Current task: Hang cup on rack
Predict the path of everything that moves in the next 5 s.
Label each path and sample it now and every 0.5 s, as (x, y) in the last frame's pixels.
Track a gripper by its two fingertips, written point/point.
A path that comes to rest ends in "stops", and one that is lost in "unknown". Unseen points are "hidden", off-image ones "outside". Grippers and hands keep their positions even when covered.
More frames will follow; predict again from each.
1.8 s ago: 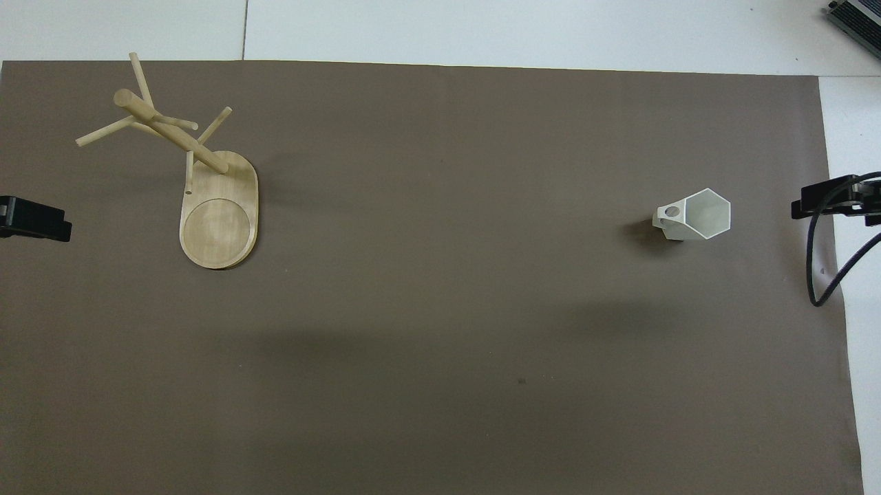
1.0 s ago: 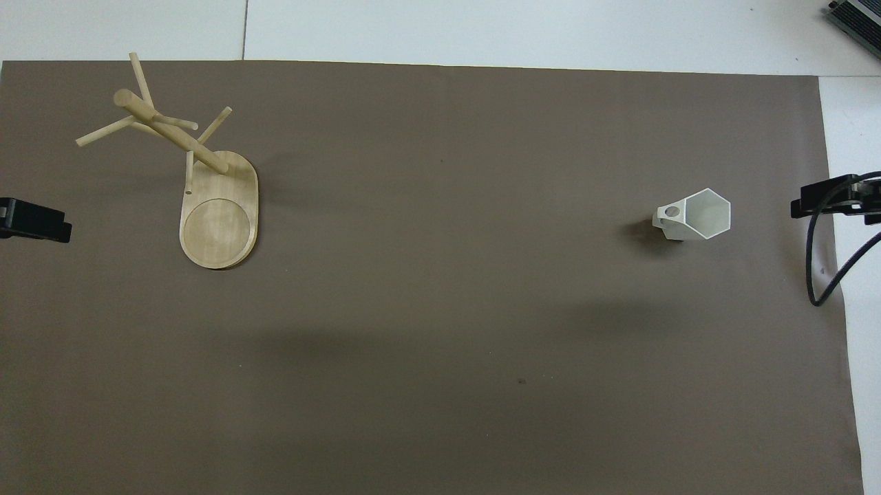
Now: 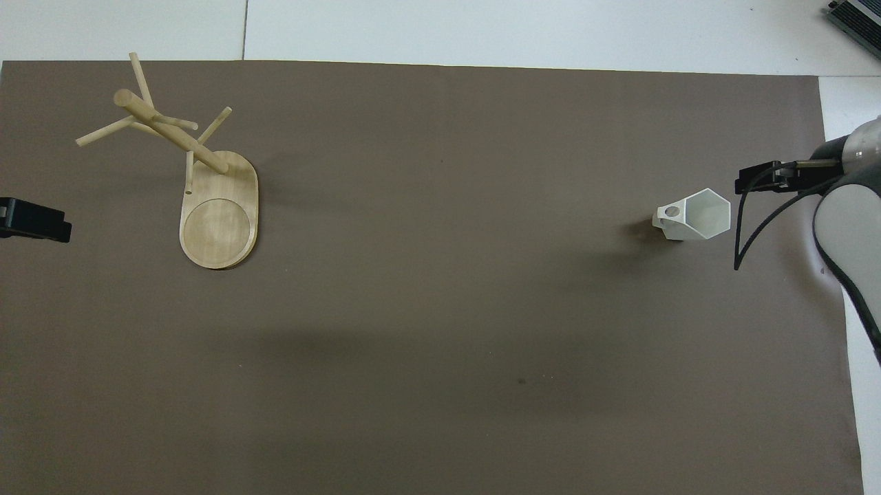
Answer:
white faceted cup: (694, 216) (694, 216) (694, 216) (694, 216) (694, 216) (698, 214) (703, 209) (709, 194) (673, 171) (567, 166) (438, 173)
robot's right gripper: (799, 188)/(740, 186) (761, 197)/(707, 196) (753, 202)/(702, 205) (752, 207)/(703, 210) (739, 209)/(708, 212) (724, 209)/(720, 209) (724, 208)/(720, 209) (732, 185)/(729, 185) (718, 163)/(714, 163) (596, 163)/(593, 163) (476, 175)/(472, 174)

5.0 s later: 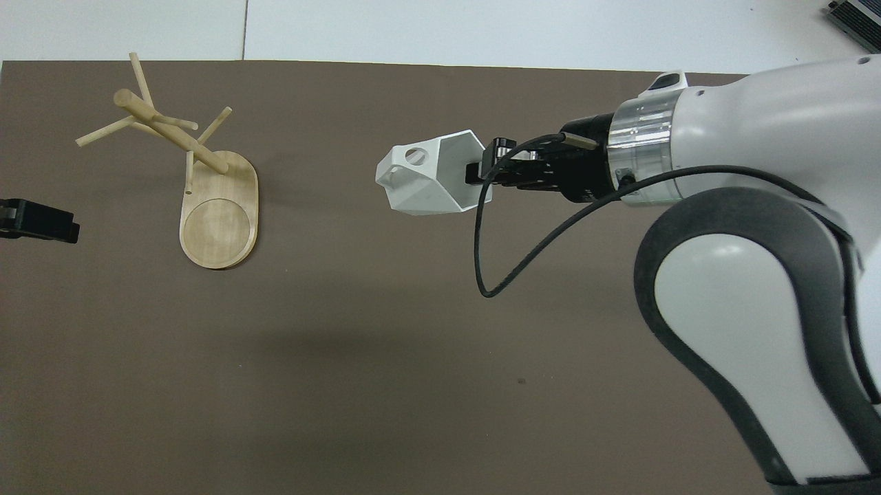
white faceted cup: (434, 173) (343, 165) (312, 153) (291, 147) (290, 153) (292, 156) (292, 160) stops
robot's left gripper: (67, 232)/outside (83, 237)/(1, 230) (103, 235)/(23, 228) (130, 224)/(57, 224) (163, 212)/(102, 223) (177, 211)/(123, 218) (191, 225)/(146, 198) (207, 223)/(174, 171) (248, 229)/(231, 168) (263, 212)/(254, 146) (267, 206)/(262, 138)
robot's right gripper: (470, 175)/(467, 174) (380, 169)/(377, 168) (337, 160)/(334, 157) (332, 171)/(329, 168) (333, 173)/(330, 170) (334, 174)/(331, 171) stops

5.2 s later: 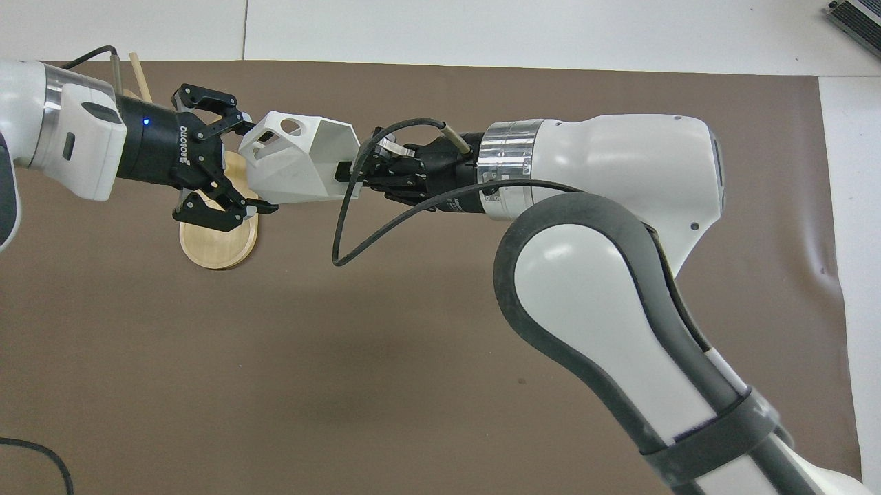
white faceted cup: (300, 158) (300, 158) (295, 165) (295, 165) (295, 165) (295, 165) (296, 166) (296, 166) (295, 165) (285, 169) (271, 176)
robot's left gripper: (272, 205)/(267, 137) (271, 205)/(268, 136) (265, 213)/(263, 144) (266, 222)/(265, 153) (274, 221)/(273, 151) (278, 219)/(276, 151) (286, 213)/(285, 161) (286, 213)/(285, 162) (286, 212)/(284, 160) (281, 216)/(279, 166) (265, 222)/(255, 178)
robot's right gripper: (342, 175)/(339, 172) (342, 175)/(339, 172) (339, 180)/(335, 177) (338, 180)/(335, 178) (338, 180)/(335, 178) (338, 180)/(335, 178) (340, 179)/(336, 176) (340, 179)/(337, 176) (343, 183)/(331, 174) (369, 196)/(322, 160) (383, 190)/(332, 157)

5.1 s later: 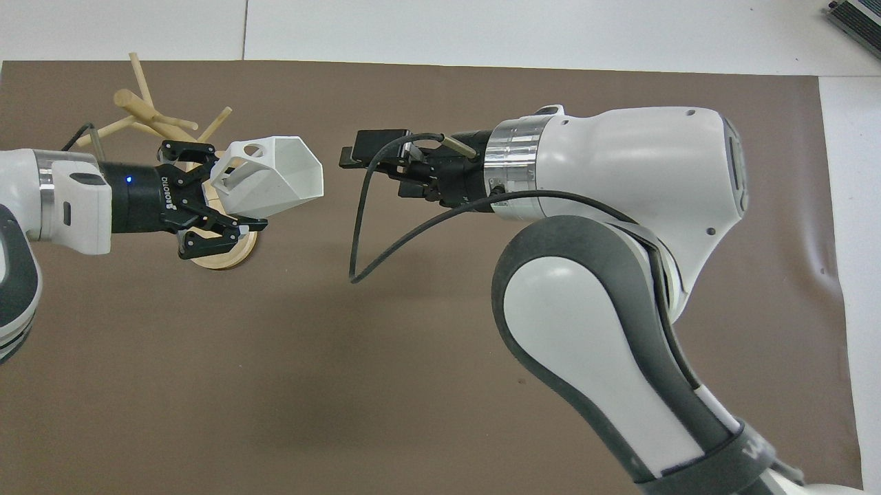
white faceted cup: (268, 177) (247, 169) (238, 155) (238, 155) (234, 152) (228, 146) (221, 141) (214, 136) (206, 133) stops
robot's left gripper: (261, 220)/(249, 177) (246, 210)/(224, 172) (239, 194)/(209, 161) (240, 193)/(207, 163) (243, 190)/(209, 165) (238, 183)/(202, 161) (237, 178)/(200, 157) (231, 171)/(193, 155) (229, 167)/(191, 156) (231, 167)/(195, 160) (232, 163)/(198, 162)
robot's right gripper: (400, 185)/(347, 158) (559, 147)/(503, 137) (719, 124)/(664, 140) (830, 164)/(768, 167) (817, 208)/(751, 196) (760, 224)/(689, 212) (751, 228)/(681, 213) (772, 227)/(702, 213) (779, 228)/(709, 214) (780, 228)/(710, 214) (808, 227)/(738, 212)

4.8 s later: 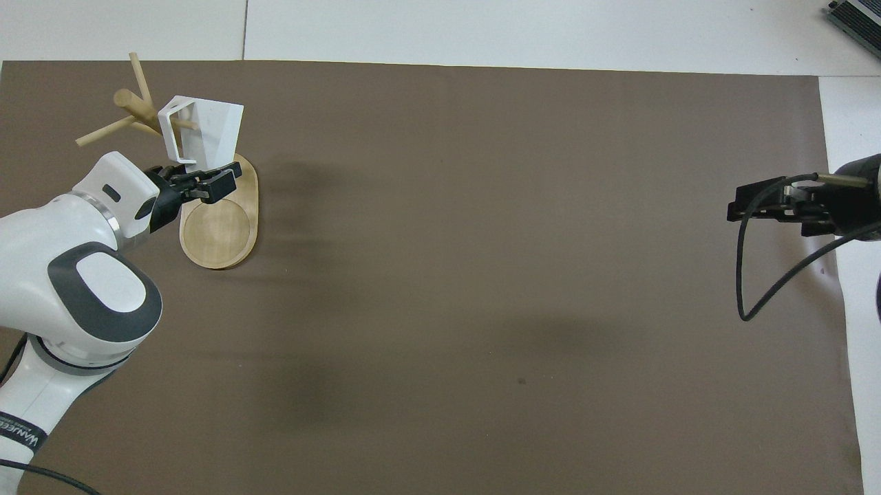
robot's left gripper: (234, 165)/(200, 163) (237, 165)/(206, 168) (234, 163)/(203, 168) (226, 162)/(196, 168) (223, 161)/(176, 159) (165, 174)/(109, 158) (110, 192)/(39, 173) (109, 197)/(28, 182) (100, 202)/(20, 190) (98, 201)/(17, 191) (73, 206)/outside
robot's right gripper: (802, 227)/(732, 212) (825, 223)/(755, 210) (862, 222)/(786, 220) (847, 230)/(774, 226) (847, 234)/(775, 229) (848, 234)/(776, 229) (848, 234)/(776, 229) (848, 234)/(776, 229) (848, 234)/(776, 229) (848, 234)/(776, 229) (856, 235)/(784, 229)

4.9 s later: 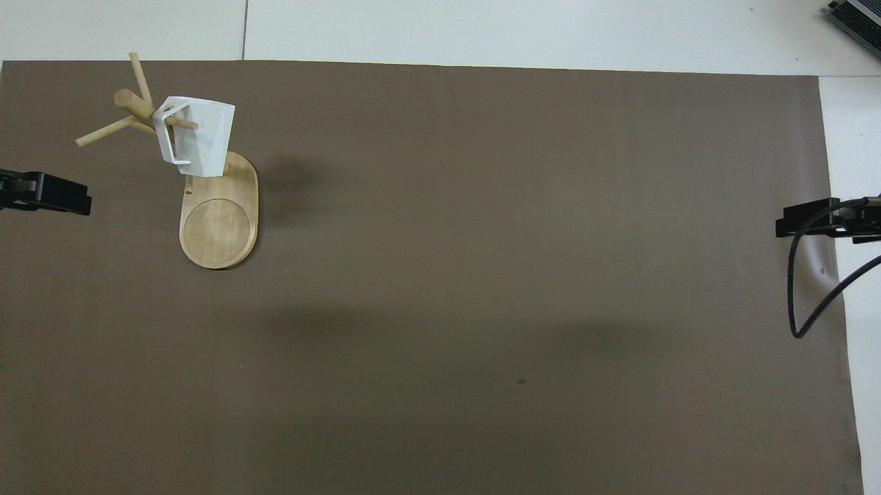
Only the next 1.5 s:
robot's left gripper: (79, 204)/outside (65, 211)/outside (56, 217)/outside (65, 220)/outside

